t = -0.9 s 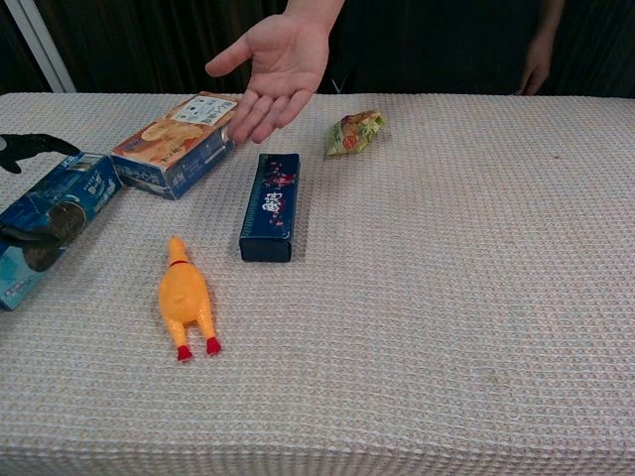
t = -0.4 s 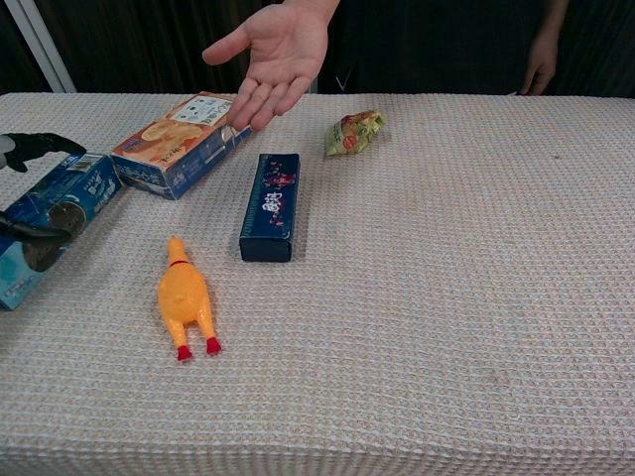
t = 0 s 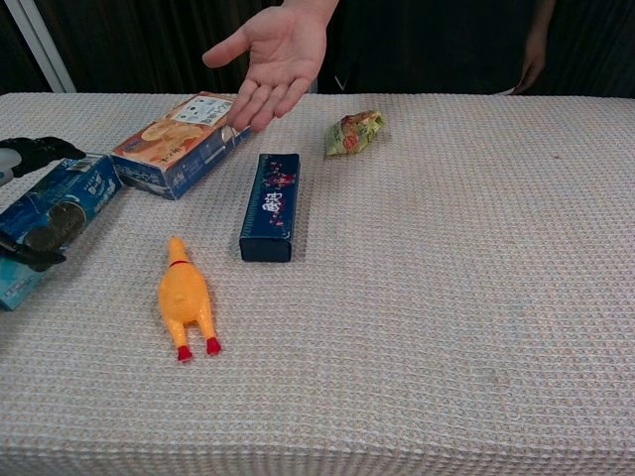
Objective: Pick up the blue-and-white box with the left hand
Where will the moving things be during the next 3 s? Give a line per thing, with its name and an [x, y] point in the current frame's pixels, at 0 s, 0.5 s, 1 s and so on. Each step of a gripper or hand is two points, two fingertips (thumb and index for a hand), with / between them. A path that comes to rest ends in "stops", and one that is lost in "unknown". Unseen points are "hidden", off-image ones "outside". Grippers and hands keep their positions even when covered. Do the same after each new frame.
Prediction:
blue-and-white cookie box: [50, 225] [28, 211] [24, 207] [21, 204] [36, 146] [123, 21] [251, 36]
left gripper: [85, 156]/[66, 259] [45, 149]/[10, 244] [57, 153]/[20, 252] [48, 168]/[33, 233] [60, 117]/[58, 166] [148, 4]/[155, 28] [263, 22]/[273, 51]
human hand on the left: [203, 59]/[228, 124] [218, 63]/[242, 121] [220, 67]/[244, 122] [222, 68]/[245, 121] [223, 69]/[248, 120] [220, 63]/[246, 114] [218, 48]/[241, 98]
human hand on the right: [527, 86]/[513, 95] [537, 85]/[525, 94] [585, 75]/[559, 90] [580, 70]/[560, 88] [574, 69]/[559, 88] [570, 72]/[554, 91] [569, 72]/[553, 92]

